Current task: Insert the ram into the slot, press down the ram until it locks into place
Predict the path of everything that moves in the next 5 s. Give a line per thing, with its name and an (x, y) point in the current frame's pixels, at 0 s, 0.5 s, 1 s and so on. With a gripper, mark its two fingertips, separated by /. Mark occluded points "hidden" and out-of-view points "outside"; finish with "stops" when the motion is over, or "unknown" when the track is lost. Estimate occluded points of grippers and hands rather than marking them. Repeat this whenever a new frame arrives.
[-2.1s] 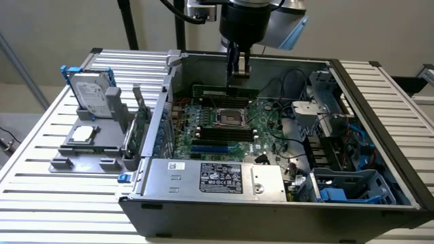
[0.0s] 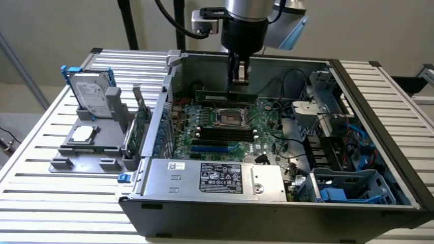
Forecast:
green RAM stick: (227, 98) (229, 100) (231, 103) (230, 107) (230, 110) (230, 114) (229, 117) (229, 121) (229, 124) (228, 127) (228, 128)
gripper: (231, 95)/(231, 96) (234, 98)/(235, 99) (234, 101)/(235, 102) (234, 104)/(234, 105) (233, 107)/(234, 108) (233, 112)/(233, 113) (232, 115)/(233, 116) (232, 118)/(232, 119) (232, 121)/(232, 121) (231, 123)/(232, 124) (231, 125)/(231, 126)

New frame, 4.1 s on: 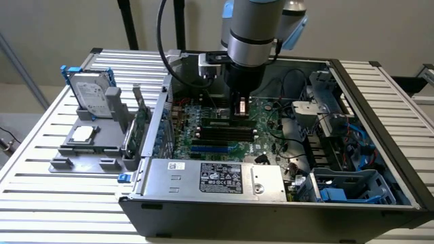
gripper: (232, 121)/(232, 122) (231, 124)/(231, 125) (231, 126)/(231, 127) (231, 126)/(231, 127) (230, 127)/(231, 128) stops

